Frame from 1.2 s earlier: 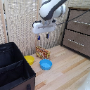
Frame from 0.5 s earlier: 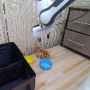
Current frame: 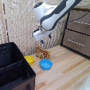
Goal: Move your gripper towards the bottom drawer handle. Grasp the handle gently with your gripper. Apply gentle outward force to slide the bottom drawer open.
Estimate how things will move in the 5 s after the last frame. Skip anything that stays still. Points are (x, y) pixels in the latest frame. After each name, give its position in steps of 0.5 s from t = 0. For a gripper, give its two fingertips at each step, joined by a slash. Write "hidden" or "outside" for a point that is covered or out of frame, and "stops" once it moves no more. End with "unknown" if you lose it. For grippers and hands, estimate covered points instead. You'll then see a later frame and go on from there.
gripper: (50, 38)/(43, 42) (52, 37)/(46, 43) (54, 37)/(49, 43) (57, 38)/(53, 45) (62, 35)/(59, 42) (67, 37)/(64, 43) (72, 37)/(68, 43) (75, 39)/(72, 45) (75, 39)/(73, 45) (76, 41)/(74, 47) (78, 42)/(76, 47)

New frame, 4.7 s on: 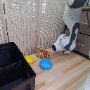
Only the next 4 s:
brown fabric drawer: (77, 42) (77, 42) (77, 42) (75, 44) (74, 45) stops
yellow and red candy box: (43, 53) (43, 53) (43, 53) (42, 55) (42, 57) stops
gripper: (77, 41)/(75, 47) (78, 42)/(76, 45) (76, 43)/(76, 44) (70, 45)/(70, 46) (67, 46)/(67, 47) (67, 46)/(67, 47) (66, 45)/(66, 46) (64, 40)/(63, 46) (60, 40)/(58, 47)

